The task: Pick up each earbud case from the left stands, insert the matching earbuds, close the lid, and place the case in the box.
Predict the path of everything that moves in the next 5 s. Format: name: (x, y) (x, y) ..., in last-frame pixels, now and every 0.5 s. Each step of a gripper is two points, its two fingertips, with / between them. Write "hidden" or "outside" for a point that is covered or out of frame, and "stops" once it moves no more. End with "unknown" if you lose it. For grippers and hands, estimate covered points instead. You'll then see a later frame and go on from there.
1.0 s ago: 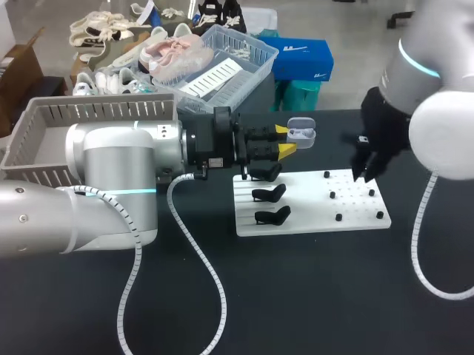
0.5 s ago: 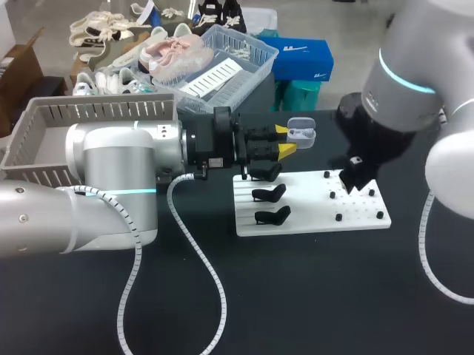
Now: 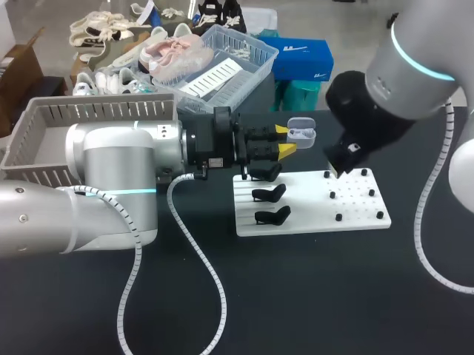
lavender earbud: (343, 175) hidden hidden (308, 132) stops
robot's right gripper: (338, 173)/(344, 169) (323, 154)/(330, 150) (305, 137)/(311, 133) (304, 129)/(310, 125) (301, 131)/(307, 127) (297, 132)/(303, 128) (298, 135)/(303, 131) (296, 138)/(305, 132) (293, 138)/(307, 129) (301, 121)/(316, 112) (307, 101)/(322, 94)

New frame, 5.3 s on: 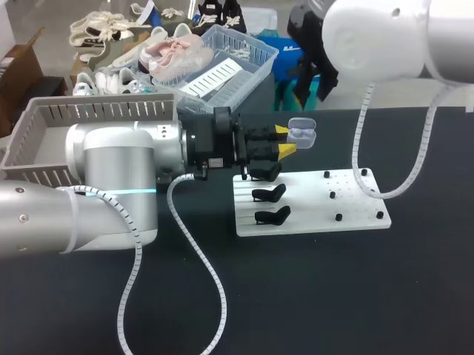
lavender earbud case: (301, 134) (301, 134) (301, 135) (292, 129) (280, 122) (243, 119) (199, 118) (155, 116) (147, 124) (150, 127) hidden
robot's left gripper: (293, 136)/(295, 146) (293, 136)/(295, 146) (293, 136)/(295, 147) (293, 136)/(295, 146) (277, 122)/(279, 132) (223, 106)/(226, 116) (165, 113)/(170, 122) (137, 115)/(142, 123) (139, 129)/(145, 136) (139, 122)/(150, 136) (150, 102)/(166, 127)
robot's right gripper: (304, 104)/(320, 98) (304, 112)/(320, 105) (306, 116)/(321, 110) (307, 121)/(323, 115) (326, 126)/(343, 121) (341, 141)/(358, 136) (342, 142)/(362, 135) (351, 144)/(372, 136) (347, 147)/(368, 141) (347, 149)/(367, 143) (349, 145)/(371, 139)

